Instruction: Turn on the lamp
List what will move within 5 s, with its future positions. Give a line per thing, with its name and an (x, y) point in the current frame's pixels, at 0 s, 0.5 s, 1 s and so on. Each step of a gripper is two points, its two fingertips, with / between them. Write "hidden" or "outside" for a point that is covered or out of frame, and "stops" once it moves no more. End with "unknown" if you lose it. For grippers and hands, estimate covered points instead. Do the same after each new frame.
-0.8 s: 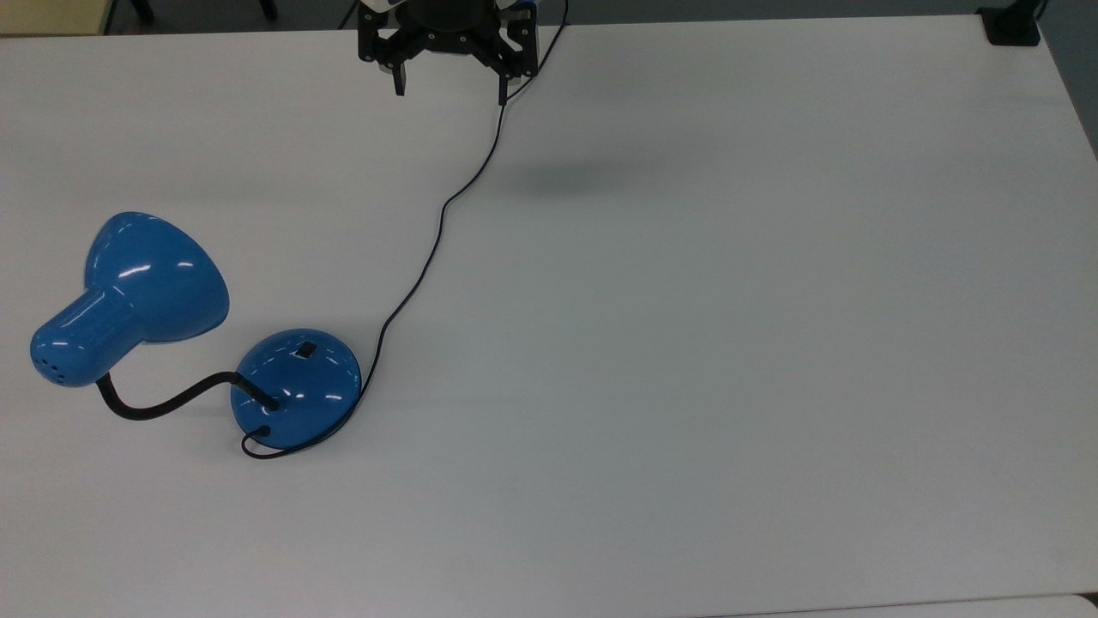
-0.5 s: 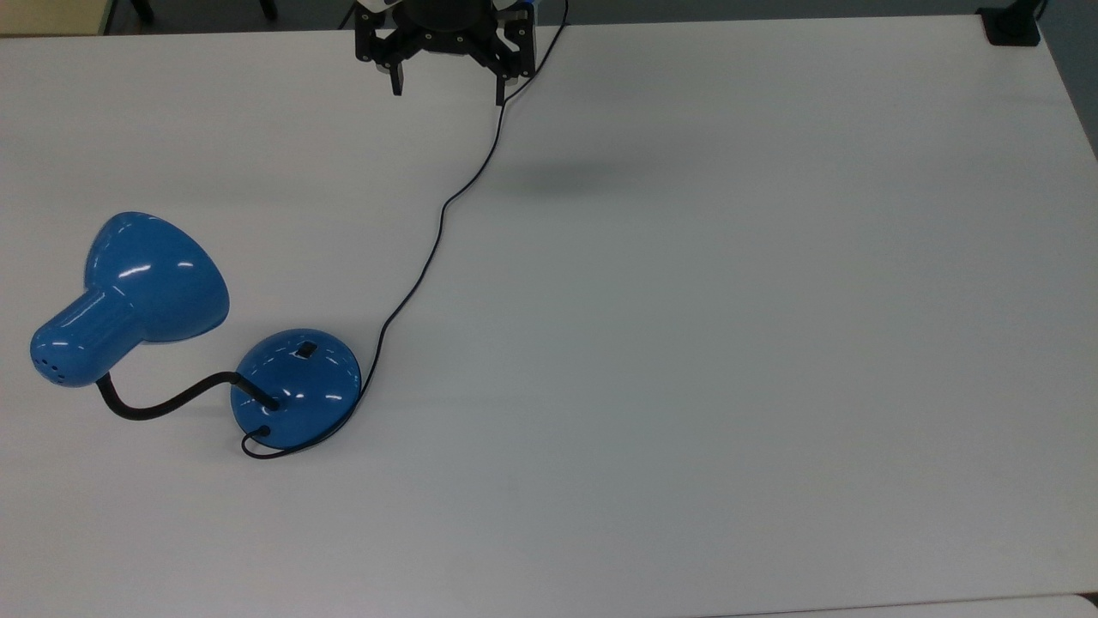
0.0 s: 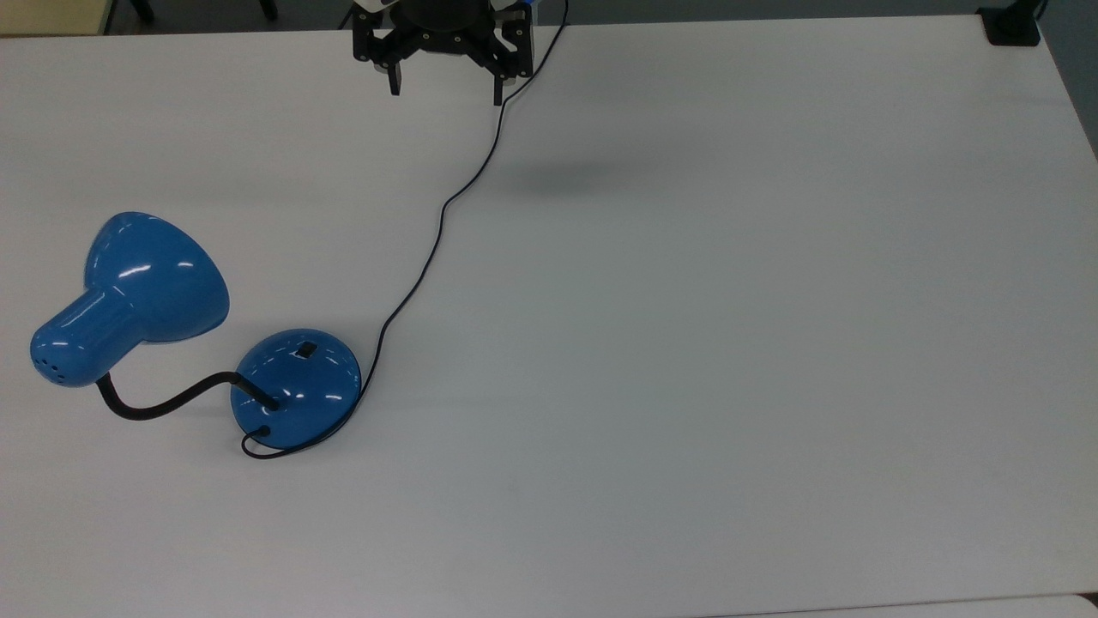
gripper: (400, 87)/(493, 95) (418, 96)/(475, 100) (446, 101)/(447, 101) (445, 104)/(445, 104) (387, 113)/(387, 114) (336, 194)/(337, 194) (323, 268)/(323, 268) (311, 315)/(311, 315) (309, 349)/(309, 349) (298, 353)/(298, 353) (299, 355)/(299, 355)

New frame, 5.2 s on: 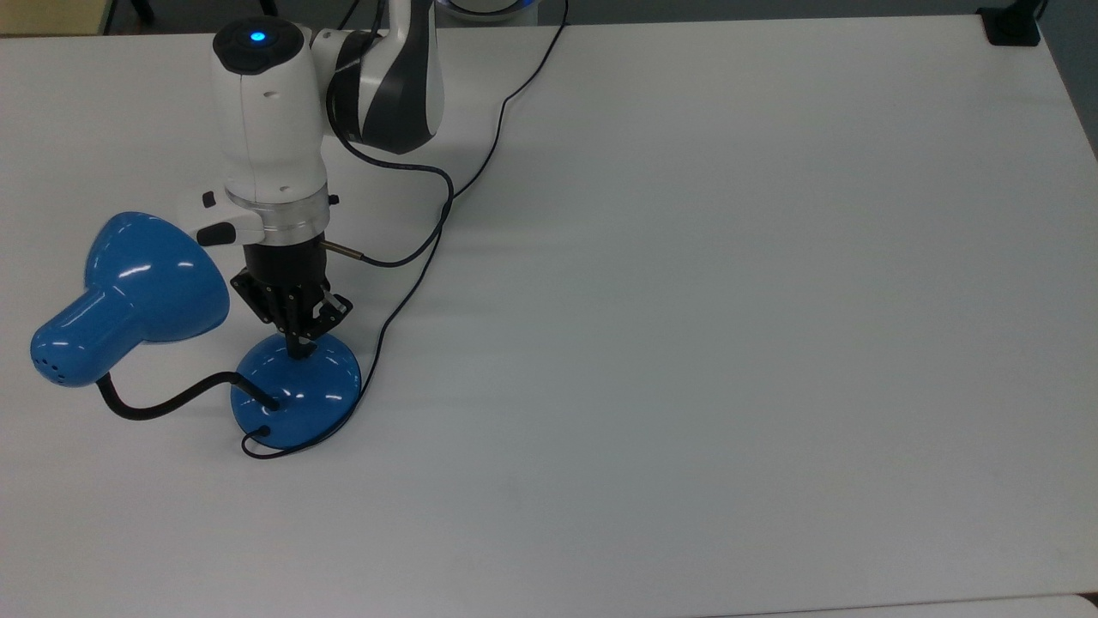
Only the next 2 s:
gripper: (299, 355)/(299, 355) (296, 360)/(296, 360) (291, 332)/(292, 333) (397, 240)/(398, 240) (435, 158)/(438, 158)

